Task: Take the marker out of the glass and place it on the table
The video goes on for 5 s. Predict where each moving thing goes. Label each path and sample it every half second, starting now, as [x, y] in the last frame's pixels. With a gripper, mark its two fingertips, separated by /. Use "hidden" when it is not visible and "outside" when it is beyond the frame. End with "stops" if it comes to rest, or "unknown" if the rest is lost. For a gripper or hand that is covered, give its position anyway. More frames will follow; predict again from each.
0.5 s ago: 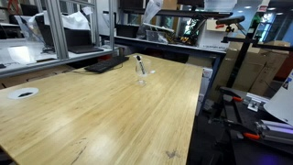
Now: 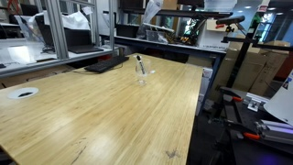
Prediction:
gripper: outside outside outside [166, 7]/[165, 4] [155, 28]/[152, 29] [153, 28]/[150, 30] [151, 42]/[146, 43] [145, 51]/[141, 53] [140, 58]/[139, 58] [138, 58]/[136, 59] [140, 60]/[137, 62]

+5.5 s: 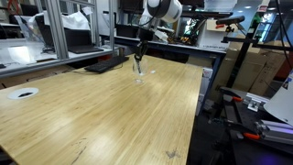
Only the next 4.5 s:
black and white marker: [138, 66] [138, 61] [147, 54] [160, 45] [163, 50] [161, 62] [158, 74] [158, 77] stops
gripper: [139, 61]/[137, 62] [137, 60]/[136, 60] [139, 45]/[138, 45] [158, 32]/[157, 33] [163, 58]/[162, 58] [159, 69]/[159, 70] [156, 72]/[156, 73] [155, 74]/[153, 75] [150, 60]/[144, 62] unknown

